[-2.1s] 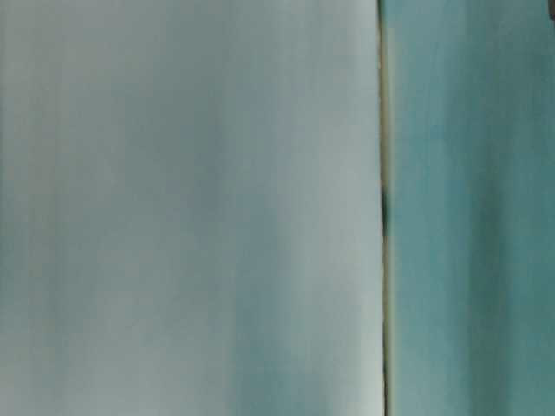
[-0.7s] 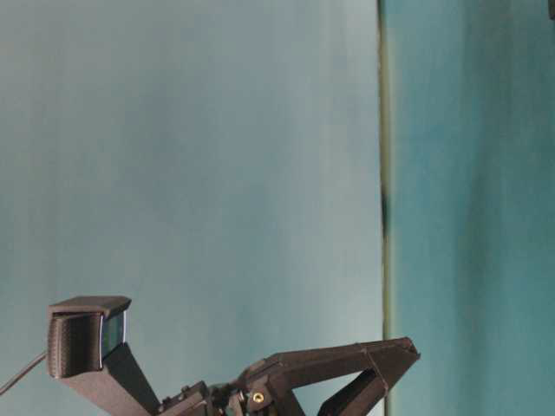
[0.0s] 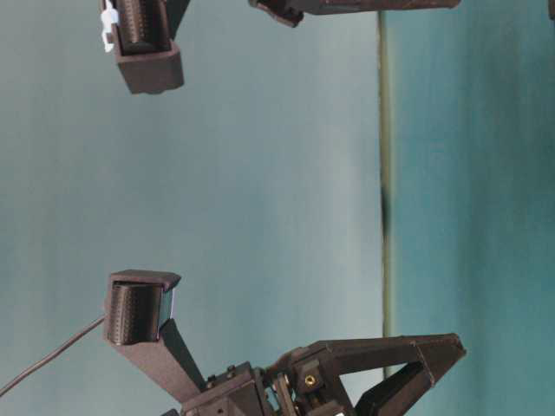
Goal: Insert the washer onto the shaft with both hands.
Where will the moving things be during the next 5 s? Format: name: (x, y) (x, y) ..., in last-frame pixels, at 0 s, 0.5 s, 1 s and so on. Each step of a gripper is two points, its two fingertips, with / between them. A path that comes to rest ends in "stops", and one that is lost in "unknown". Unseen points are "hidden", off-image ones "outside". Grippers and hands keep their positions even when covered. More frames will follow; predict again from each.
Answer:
metal shaft with threaded end: (552, 9) (552, 9) (552, 9) (552, 9) (552, 9) (552, 9) (552, 9) (552, 9) (553, 33) (553, 35) (436, 90)
left gripper: (464, 348)/(457, 338) (468, 357)/(461, 347) (536, 367)/(483, 343) (545, 367)/(515, 343) (553, 367)/(548, 343) (553, 366)/(553, 343) (553, 365)/(553, 343) (553, 364)/(553, 343) (553, 348)/(553, 342) (553, 343)/(553, 336) (434, 315)/(423, 309)
right gripper: (460, 0)/(454, 0) (457, 15)/(451, 15) (477, 23)/(471, 22) (507, 20)/(500, 19) (537, 17)/(529, 15) (546, 17)/(539, 15) (551, 18)/(545, 16) (553, 19)/(550, 17) (553, 7)/(553, 17) (553, 10)/(553, 19) (452, 66)/(445, 68)

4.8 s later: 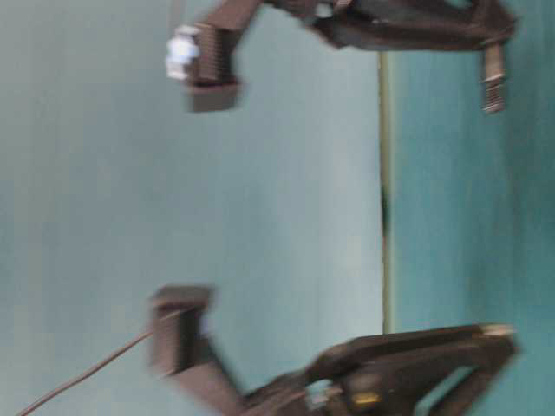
metal shaft with threaded end: (493, 61) (363, 128) (314, 147) (334, 126) (376, 126) (369, 140) (360, 153) (350, 167) (355, 169) (351, 171) (349, 173)
thick silver washer: (498, 335) (324, 284) (262, 249) (260, 242) (320, 217) (327, 207) (328, 203) (330, 199) (334, 198) (332, 199) (337, 200)
left gripper: (513, 342)/(500, 335) (333, 281)/(324, 277) (264, 241)/(260, 239) (262, 231)/(256, 229) (326, 207)/(321, 205) (332, 197)/(327, 195) (334, 192)/(328, 191) (335, 188)/(330, 187) (338, 185)/(333, 185) (337, 185)/(332, 185) (344, 187)/(338, 186)
right gripper: (510, 31)/(503, 35) (379, 110)/(371, 109) (333, 134)/(325, 130) (354, 115)/(346, 112) (396, 115)/(388, 112) (391, 130)/(383, 126) (382, 144)/(373, 140) (372, 160)/(363, 156) (377, 162)/(369, 158) (373, 164)/(364, 160) (370, 165)/(361, 161)

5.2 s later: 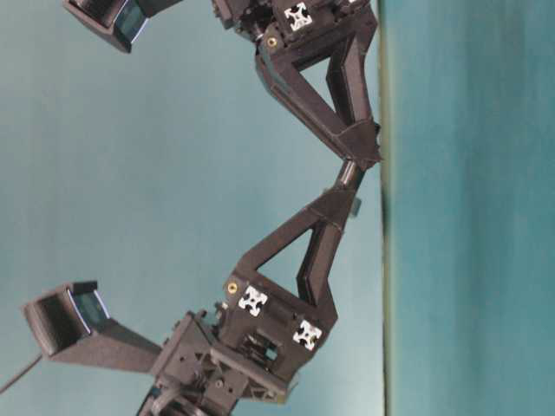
metal shaft with threaded end: (349, 174) (350, 173) (359, 170) (363, 170) (346, 183) (343, 186) (344, 186) (350, 184) (357, 181) stops
thick silver washer: (342, 201) (342, 198) (350, 194) (352, 192) (345, 189) (342, 190) (342, 190) (349, 187) (356, 185) stops
left gripper: (349, 188)/(343, 187) (350, 183)/(345, 182) (360, 179)/(354, 178) (362, 175)/(357, 175) (356, 167)/(351, 168) (350, 183)/(344, 181) (346, 206)/(336, 202) (346, 239)/(329, 233) (345, 272)/(321, 264) (343, 289)/(318, 280) (340, 302)/(316, 292)
right gripper: (369, 166)/(361, 161) (370, 166)/(362, 161) (379, 163)/(370, 159) (384, 163)/(375, 159) (365, 178)/(356, 174) (361, 181)/(352, 176) (362, 181)/(353, 177) (369, 178)/(359, 174) (375, 175)/(366, 171) stops

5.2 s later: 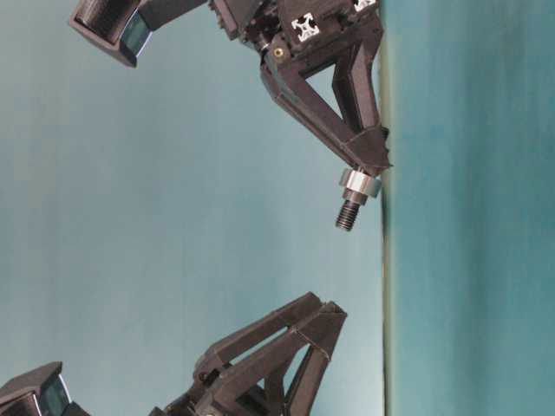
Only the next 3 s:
left gripper: (339, 308)/(315, 296) (341, 310)/(317, 298) (344, 312)/(319, 300) (345, 313)/(320, 301) (346, 314)/(321, 301) (347, 314)/(322, 302) (350, 316)/(325, 304)

